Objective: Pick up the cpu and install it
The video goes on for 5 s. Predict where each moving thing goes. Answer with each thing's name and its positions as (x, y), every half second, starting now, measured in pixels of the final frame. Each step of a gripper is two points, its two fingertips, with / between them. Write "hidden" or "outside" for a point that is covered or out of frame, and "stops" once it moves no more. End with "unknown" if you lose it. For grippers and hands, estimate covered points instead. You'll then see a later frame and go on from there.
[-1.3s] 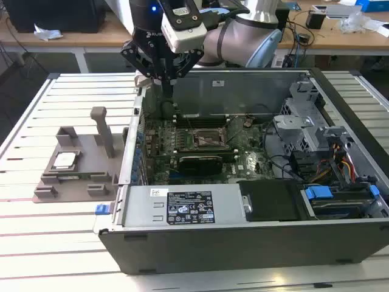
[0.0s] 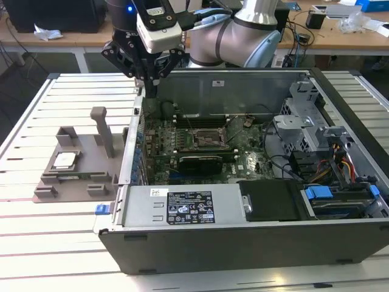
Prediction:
gripper: (152, 96)/(152, 96) (144, 96)/(143, 96) (139, 96)/(139, 96) (133, 97)/(133, 97) (129, 97)/(129, 97) (125, 97)/(125, 97) (121, 97)/(121, 97) (117, 97)/(117, 97) (112, 97)/(112, 97) (107, 97)/(107, 97) (102, 97)/(102, 97)

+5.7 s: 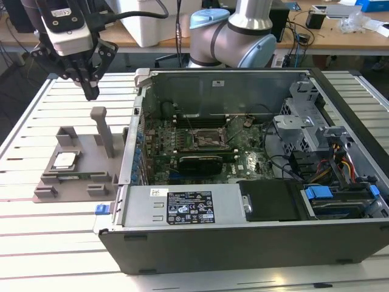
gripper: (94, 97)/(94, 97) (90, 97)/(89, 97) (85, 98)/(84, 97) (80, 98)/(80, 98) (75, 98)/(75, 98) (71, 98)/(71, 98) (67, 98)/(66, 98) (63, 98)/(62, 98) (56, 98)/(55, 98) (51, 98)/(51, 98) (46, 98)/(46, 98)

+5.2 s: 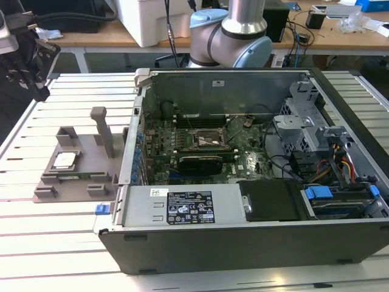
gripper: (44, 98)/(44, 98) (39, 98)/(38, 98) (35, 98)/(34, 98) (31, 98)/(30, 98) (26, 98)/(26, 98) (20, 99)/(20, 99) (17, 99)/(17, 99) (13, 99)/(13, 99) (10, 99)/(9, 99) stops

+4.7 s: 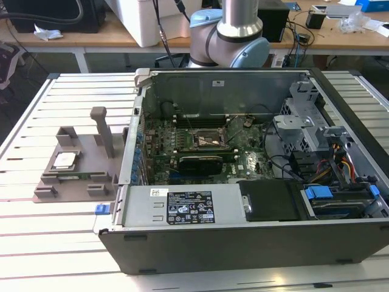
gripper: (8, 99)/(7, 99) (7, 99)/(7, 99) (7, 99)/(7, 99) (9, 99)/(5, 99) (15, 99)/outside (20, 98)/outside (22, 100)/outside (27, 103)/outside (28, 104)/outside (28, 105)/outside (29, 107)/outside

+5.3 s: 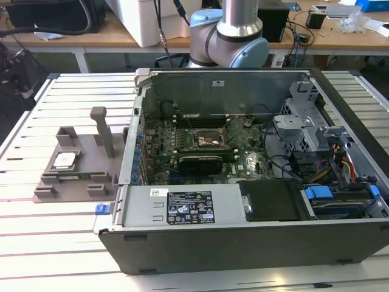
gripper: (30, 108)/(0, 108) (31, 109)/(1, 109) (32, 111)/(3, 112) (33, 113)/(4, 113) (33, 114)/(5, 114) (34, 115)/(5, 116) (36, 119)/(7, 119) (37, 121)/(8, 121) (38, 123)/(10, 123) (39, 125)/(11, 125) (39, 126)/(12, 126)

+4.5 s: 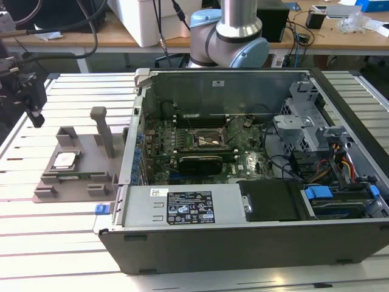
gripper: (39, 125)/(11, 125) (39, 126)/(12, 126) (40, 128)/(13, 128) (41, 130)/(14, 130) (42, 132)/(15, 132) (43, 133)/(16, 134) (44, 135)/(17, 135) (45, 136)/(18, 136) (45, 137)/(19, 138) stops

